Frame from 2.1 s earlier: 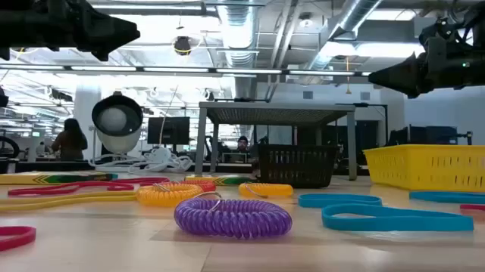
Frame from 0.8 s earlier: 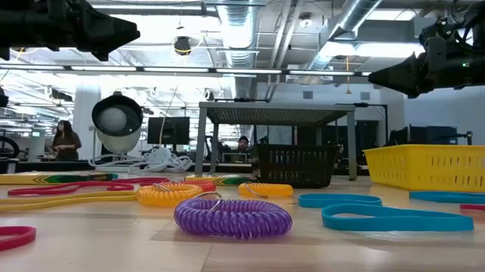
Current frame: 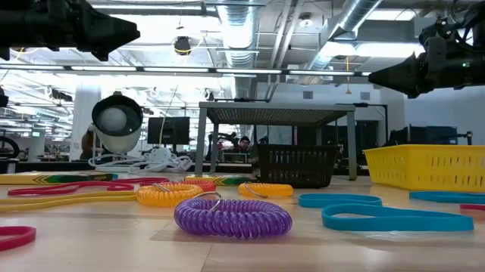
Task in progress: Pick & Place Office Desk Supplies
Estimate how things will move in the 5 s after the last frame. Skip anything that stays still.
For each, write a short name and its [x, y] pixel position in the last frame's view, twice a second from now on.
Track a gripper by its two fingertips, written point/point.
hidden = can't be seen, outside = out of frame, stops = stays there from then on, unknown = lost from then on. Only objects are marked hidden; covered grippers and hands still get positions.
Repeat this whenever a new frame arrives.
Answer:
robot's left gripper: [141, 35]/[138, 29] [141, 35]/[138, 29] [140, 24]/[137, 16] [148, 41]/[146, 33] [159, 47]/[157, 38] [160, 49]/[158, 39] [159, 32]/[158, 25] [160, 44]/[159, 37] stops
robot's right gripper: [368, 79]/[368, 81] [368, 79]/[368, 81] [368, 79]/[368, 81] [368, 75]/[368, 77] [368, 75]/[368, 78] [375, 47]/[374, 51] [379, 17]/[376, 22] [387, 32]/[384, 38] [375, 9]/[371, 15] [409, 17]/[403, 25] outside/[475, 50]

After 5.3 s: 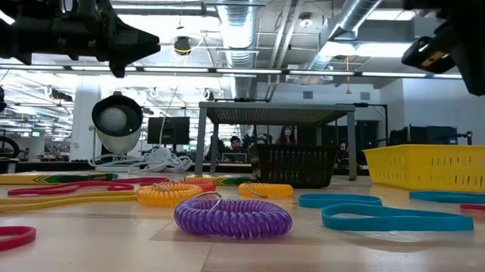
blue rubber band: [450, 197] [450, 197] [450, 197] [450, 197] [450, 197] [450, 197] [450, 197] [419, 115] hidden hidden hidden
robot's left gripper: [161, 48]/[159, 42] [160, 54]/[159, 48] [160, 59]/[159, 53] [160, 61]/[159, 55] [159, 65]/[158, 60] stops
robot's right gripper: outside/[483, 96] [482, 103]/[472, 108] outside/[477, 163] outside/[479, 199] [483, 202]/[464, 200] [473, 209]/[463, 207] [469, 205]/[469, 205] [422, 110]/[422, 110] [393, 83]/[393, 83] [416, 138]/[416, 138] [420, 147]/[420, 150]

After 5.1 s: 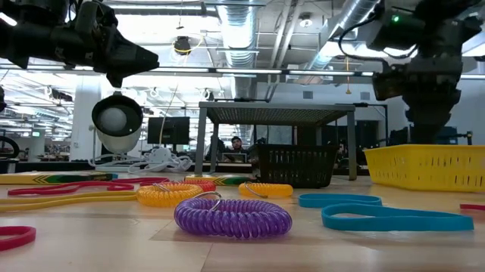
robot's right gripper: [419, 150]/[419, 154] [410, 150]/[411, 154] [411, 140]/[411, 143] [443, 89]/[439, 97] outside outside outside outside outside outside outside

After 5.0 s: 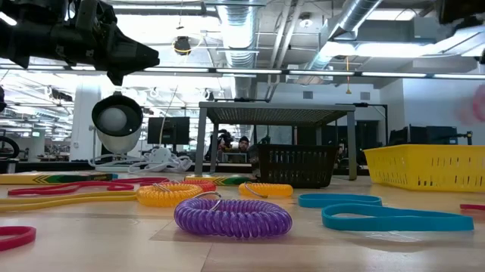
red rubber band: [475, 105] [451, 103] [424, 116] [428, 140] [431, 155] [428, 152] hidden hidden hidden hidden hidden
robot's left gripper: [160, 61]/[159, 55] [160, 59]/[159, 53] [160, 59]/[159, 53] [163, 43]/[161, 36] [182, 44]/[180, 37] [183, 46]/[181, 38] [161, 44]/[154, 34] [180, 68]/[173, 58] [172, 100]/[166, 90] [171, 143]/[166, 136] [184, 166]/[181, 162]
robot's right gripper: outside [452, 90]/[452, 90] [431, 104]/[431, 104] [433, 131]/[433, 131] [434, 148]/[434, 148] [429, 143]/[427, 149] [404, 134]/[402, 142] [386, 120]/[385, 127] stops

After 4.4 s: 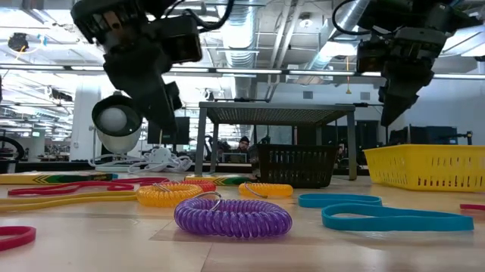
red spiral keychain: [188, 187] [188, 187] [188, 186] [189, 185] [194, 163] [223, 70] [248, 85] [261, 106] [263, 117] [278, 125] [282, 125]
robot's left gripper: [172, 135]/[167, 126] [186, 159]/[182, 154] [188, 184]/[185, 184] [193, 190]/[191, 191] [187, 185]/[187, 185] [230, 66]/[230, 65] [255, 93]/[255, 93] [267, 109]/[267, 109] [269, 119]/[269, 118] [283, 124]/[283, 124] [283, 125]/[284, 125]
robot's right gripper: [385, 120]/[383, 126] [385, 119]/[383, 126] [384, 119]/[381, 125] [384, 119]/[381, 125] [384, 119]/[381, 125] [383, 118]/[381, 125] [382, 117]/[380, 124] [374, 113]/[372, 121] [372, 112]/[370, 119] stops

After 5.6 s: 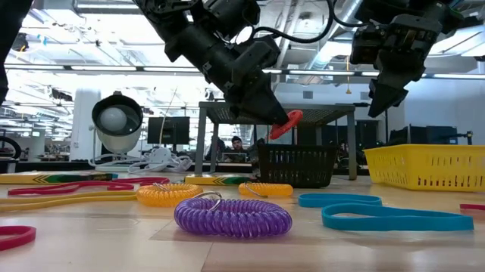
red spiral keychain: [286, 125] [294, 159] [299, 179] [299, 179] [299, 179] [299, 179] [301, 179] [305, 179] [311, 179] [317, 179] [323, 179]
black plastic basket: [296, 165] [296, 165] [296, 165] [296, 165] [296, 165] [296, 165] [298, 165] [304, 165] [311, 166] [320, 166] [328, 167]
robot's left gripper: [285, 125]/[287, 124] [283, 128]/[288, 123] [245, 92]/[248, 84] [203, 141]/[201, 139] [209, 152]/[205, 152] [245, 146]/[245, 144] [248, 144]/[249, 141] [246, 151]/[247, 150] [254, 161]/[256, 160] [242, 132]/[245, 130] [214, 154]/[208, 148]
robot's right gripper: [374, 109]/[371, 117] [373, 108]/[371, 117] [371, 107]/[369, 116] [373, 105]/[370, 114] [377, 99]/[373, 110] [376, 98]/[373, 109] [373, 96]/[370, 107] [373, 96]/[370, 107] [371, 93]/[368, 105] [377, 89]/[373, 102] [379, 88]/[375, 101]

